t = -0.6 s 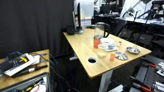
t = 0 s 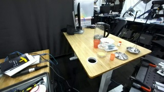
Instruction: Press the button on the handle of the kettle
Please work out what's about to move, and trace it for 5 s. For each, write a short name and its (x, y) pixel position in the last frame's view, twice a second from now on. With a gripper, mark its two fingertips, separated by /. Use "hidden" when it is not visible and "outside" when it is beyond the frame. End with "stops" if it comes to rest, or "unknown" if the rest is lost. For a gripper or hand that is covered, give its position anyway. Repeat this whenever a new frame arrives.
black robot gripper: outside outside (114, 7)/(122, 10) (112, 11)/(119, 13) (109, 14)/(117, 16) (108, 15)/(115, 18) (107, 18)/(114, 21) (106, 20)/(113, 23) (107, 20)/(113, 23) (109, 20)/(114, 23) (110, 20)/(114, 23)

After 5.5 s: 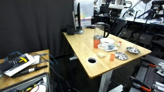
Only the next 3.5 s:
kettle lid: (101, 24) (101, 24) (101, 24) (101, 24) (101, 23) (101, 21) (103, 18) (104, 18)
black robot gripper: (111, 21)/(114, 23) (111, 23)/(112, 23) (110, 24)/(111, 25) (109, 25)/(110, 26) (109, 25)/(110, 26) (108, 25)/(109, 26) (108, 25)/(109, 25) (111, 20)/(112, 21)

